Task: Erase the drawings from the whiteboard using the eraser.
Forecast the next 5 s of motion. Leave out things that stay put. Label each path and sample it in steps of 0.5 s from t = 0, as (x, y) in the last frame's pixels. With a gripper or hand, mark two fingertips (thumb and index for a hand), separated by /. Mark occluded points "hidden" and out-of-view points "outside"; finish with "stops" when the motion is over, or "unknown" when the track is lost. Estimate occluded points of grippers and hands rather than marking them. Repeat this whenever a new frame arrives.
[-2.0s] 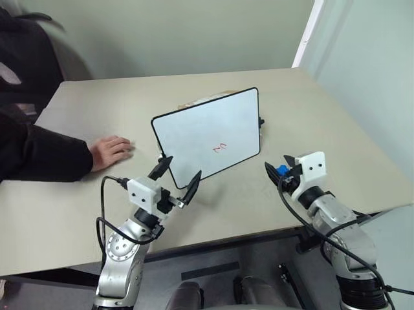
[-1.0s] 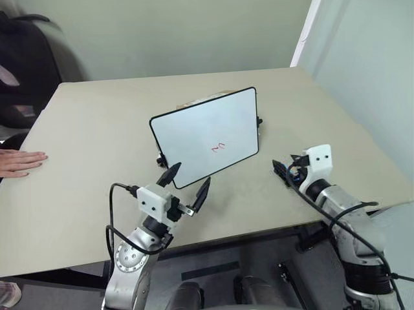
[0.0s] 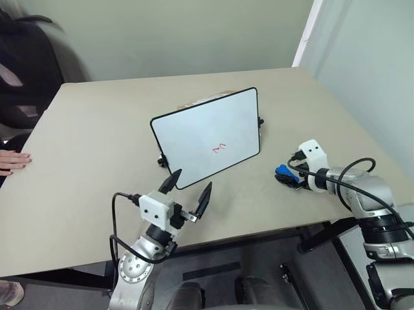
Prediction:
blue bone-shaped eraser: (286, 174) (286, 175) (280, 167) (232, 142) (228, 160) (217, 134) (219, 158) (211, 123) (215, 156) (214, 146) (213, 145)
left gripper: (182, 169)/(212, 181) (181, 168)/(211, 181) (181, 165)/(212, 178) (180, 166)/(211, 179) (174, 167)/(205, 179) (170, 167)/(202, 179) stops
right gripper: (275, 176)/(292, 166) (281, 177)/(289, 171) (276, 169)/(285, 164) (228, 144)/(237, 139) (225, 162)/(233, 157) (214, 136)/(221, 130) (216, 160)/(224, 154) (208, 126)/(216, 121) (213, 158)/(221, 152) (211, 149)/(219, 143) (210, 148)/(219, 143)
human hand: (12, 173)/(26, 166) (8, 172)/(23, 166) (1, 171)/(16, 166) outside outside outside outside outside outside outside outside

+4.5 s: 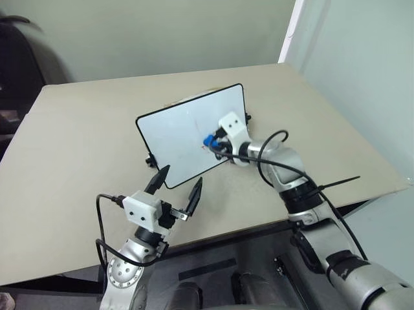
blue bone-shaped eraser: (214, 146) (213, 145) (213, 145) (213, 134) (216, 146) (218, 158) (211, 161) (215, 156) (214, 159) (211, 146) (204, 128)
right gripper: (211, 149)/(219, 143) (210, 148)/(219, 143) (210, 147)/(218, 142) (210, 137)/(218, 131) (213, 149)/(221, 143) (215, 160)/(223, 154) (207, 164)/(215, 158) (212, 159)/(219, 153) (211, 162)/(219, 156) (208, 149)/(215, 143) (201, 130)/(209, 125)

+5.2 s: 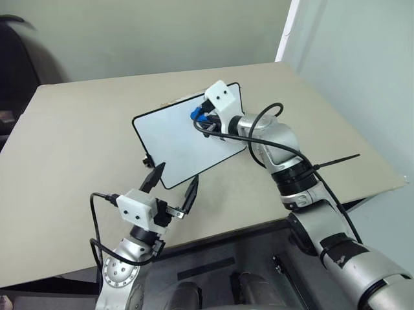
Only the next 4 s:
blue bone-shaped eraser: (202, 121) (207, 136) (211, 148) (194, 140) (190, 133) (200, 128) (194, 127) (201, 132) (250, 138)
right gripper: (199, 123)/(206, 118) (203, 139)/(211, 133) (208, 151)/(215, 145) (191, 143)/(199, 137) (187, 136)/(195, 130) (197, 130)/(205, 124) (192, 129)/(200, 123) (198, 135)/(206, 129) (247, 140)/(255, 135)

